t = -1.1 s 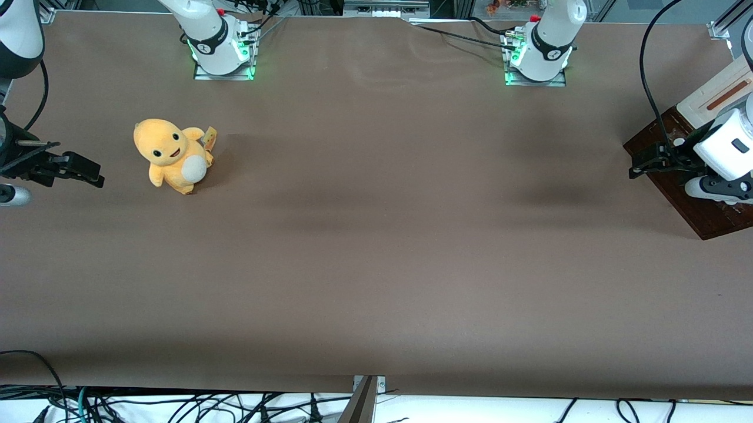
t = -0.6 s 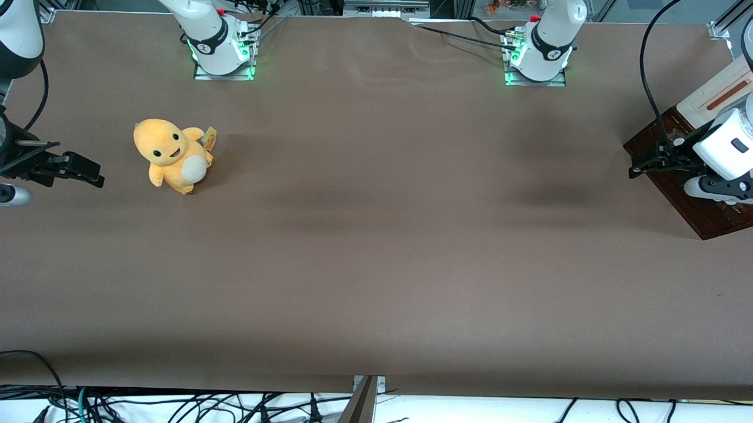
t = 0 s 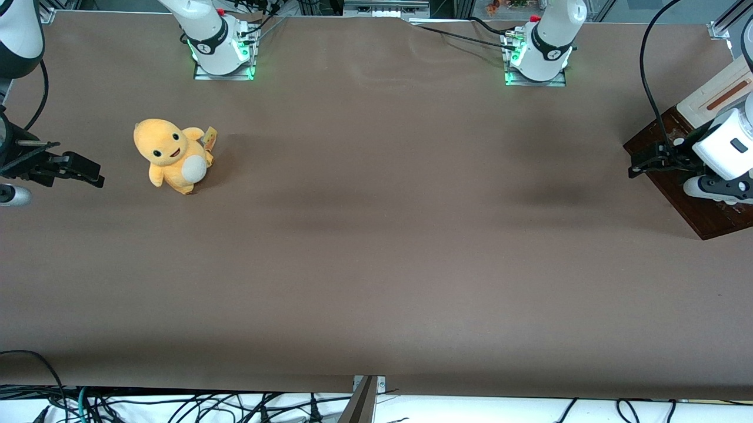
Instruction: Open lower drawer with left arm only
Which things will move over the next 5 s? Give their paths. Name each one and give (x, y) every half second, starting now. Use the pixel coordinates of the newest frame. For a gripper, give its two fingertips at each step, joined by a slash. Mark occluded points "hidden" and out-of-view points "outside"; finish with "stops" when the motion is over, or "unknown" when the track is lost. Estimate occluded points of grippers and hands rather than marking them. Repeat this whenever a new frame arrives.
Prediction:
lower wooden drawer with white handle: (732, 157) (732, 157) (732, 157) (732, 157) (732, 157) (732, 157) (732, 157) (732, 157) (729, 159) (720, 164) (712, 169)
gripper: (631, 173)/(677, 179) (631, 173)/(676, 179) (630, 173)/(676, 178) (628, 168)/(670, 167) (652, 171)/(698, 169) (658, 173)/(701, 168) (663, 172)/(703, 166) (671, 170)/(703, 164) (688, 165)/(698, 163) (682, 169)/(691, 167) (668, 177)/(677, 175)

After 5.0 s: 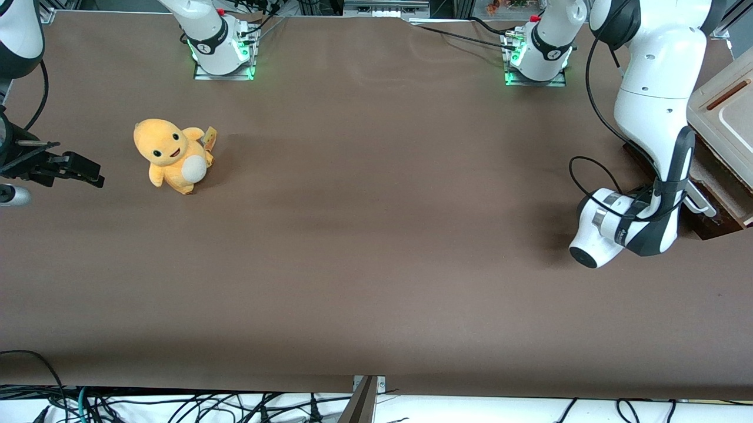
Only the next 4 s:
gripper: (668, 177)/(677, 175) (659, 181)/(668, 180) (644, 189)/(661, 186) (597, 209)/(634, 194) (596, 226)/(629, 206) (647, 221)/(681, 209) (642, 181)/(687, 181) (637, 177)/(683, 180) (636, 176)/(682, 180)

